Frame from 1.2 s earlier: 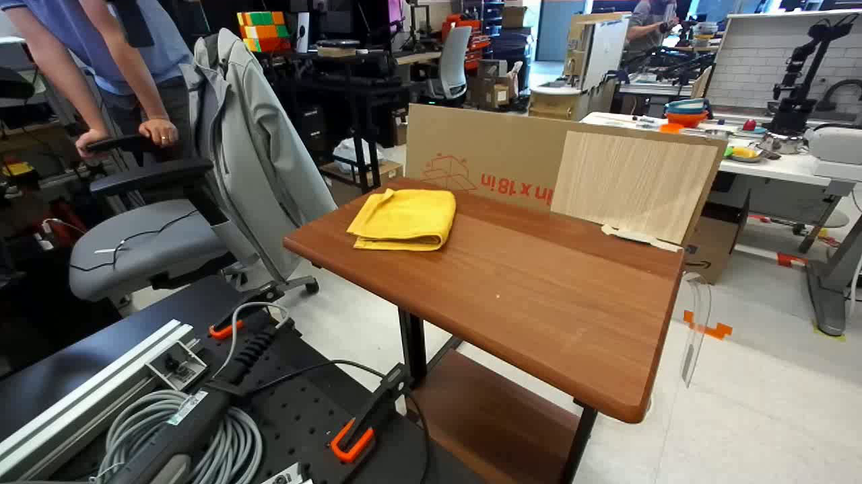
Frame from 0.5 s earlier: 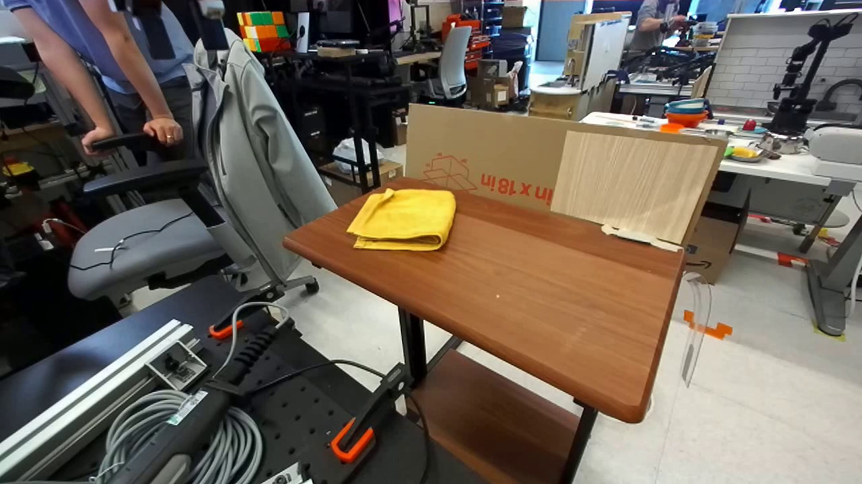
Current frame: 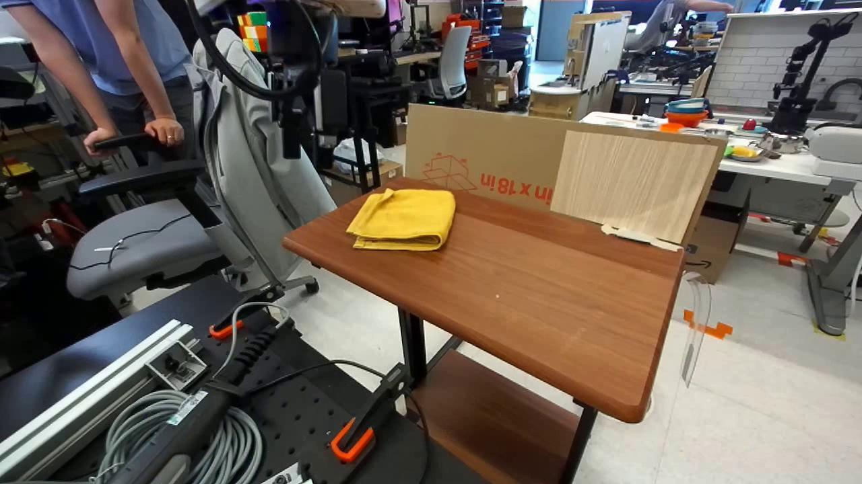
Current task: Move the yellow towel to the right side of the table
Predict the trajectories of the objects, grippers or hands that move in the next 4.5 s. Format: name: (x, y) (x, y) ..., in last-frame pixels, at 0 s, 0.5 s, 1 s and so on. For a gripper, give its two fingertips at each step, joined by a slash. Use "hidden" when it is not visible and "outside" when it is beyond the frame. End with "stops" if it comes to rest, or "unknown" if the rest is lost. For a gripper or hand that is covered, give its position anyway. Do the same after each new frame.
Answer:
yellow folded towel: (403, 219) (403, 219) (403, 219) (403, 219) (403, 219) (418, 225) (476, 248) (523, 283) (548, 295) (573, 307)
gripper: (323, 166)/(293, 157) (330, 163)/(304, 149) (382, 167)/(370, 144) (427, 196)/(426, 174) (414, 222)/(417, 202) (424, 223)/(428, 203) (488, 241)/(493, 211) (534, 284)/(548, 245) (602, 298)/(625, 252) (584, 240)/(604, 198)

